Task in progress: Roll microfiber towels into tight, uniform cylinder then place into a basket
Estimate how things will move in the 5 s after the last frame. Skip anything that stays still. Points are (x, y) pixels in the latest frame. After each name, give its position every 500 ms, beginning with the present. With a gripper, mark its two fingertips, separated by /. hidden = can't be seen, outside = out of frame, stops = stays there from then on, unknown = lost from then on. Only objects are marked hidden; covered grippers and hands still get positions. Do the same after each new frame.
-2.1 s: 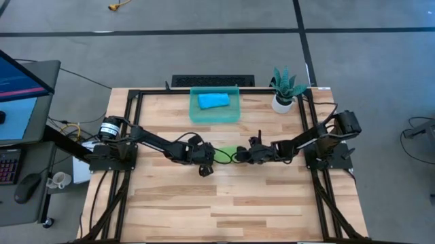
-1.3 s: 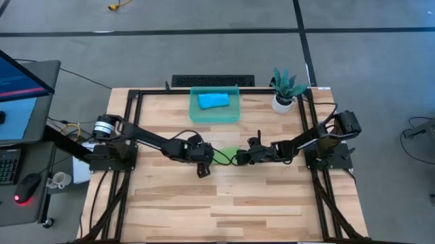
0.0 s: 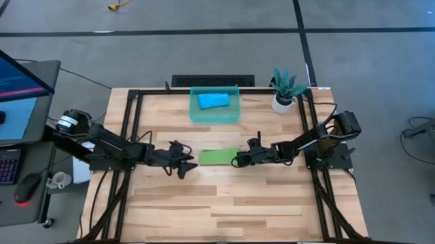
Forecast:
green microfiber towel: (220, 157) (220, 157) (220, 157) (220, 156) (220, 153) (219, 145) (214, 134) (212, 124) (213, 109) stops
robot's left gripper: (195, 158)/(198, 165) (200, 156)/(205, 163) (202, 155)/(208, 162) (205, 158)/(205, 158) (206, 156)/(206, 156) (205, 148)/(205, 148) (203, 137)/(203, 137) (203, 130)/(203, 130) (202, 115)/(202, 115) (202, 107)/(202, 108) (202, 111)/(202, 111)
robot's right gripper: (238, 158)/(238, 158) (237, 158)/(238, 158) (237, 159)/(238, 159) (237, 159)/(238, 158) (235, 157)/(235, 157) (233, 150)/(234, 150) (225, 140)/(226, 140) (221, 131)/(221, 131) (221, 116)/(221, 115) (226, 106)/(226, 105) (230, 111)/(231, 110)

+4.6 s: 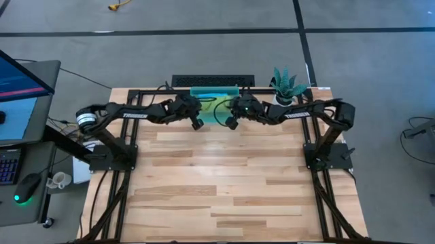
robot's left gripper: (201, 108)/(202, 108) (201, 112)/(201, 112) (202, 110)/(204, 115) (199, 100)/(201, 105) (195, 102)/(198, 107) (194, 101)/(197, 106) (183, 115)/(185, 120) (170, 128)/(170, 131) (162, 132)/(162, 132) (166, 133)/(166, 133) (170, 136)/(170, 136)
robot's right gripper: (227, 106)/(227, 106) (230, 112)/(231, 111) (232, 113)/(232, 113) (232, 115)/(233, 114) (232, 117)/(236, 112) (230, 118)/(234, 111) (240, 125)/(243, 117) (256, 133)/(258, 125) (263, 142)/(264, 133) (271, 141)/(272, 133) (270, 149)/(271, 141)

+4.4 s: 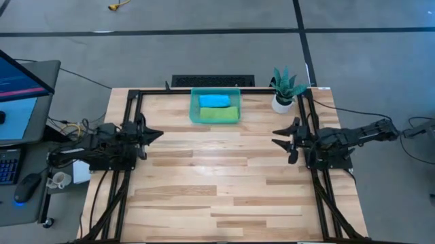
robot's left gripper: (163, 131)/(163, 131) (170, 136)/(170, 136) stops
robot's right gripper: (271, 140)/(272, 132) (271, 148)/(271, 140) stops

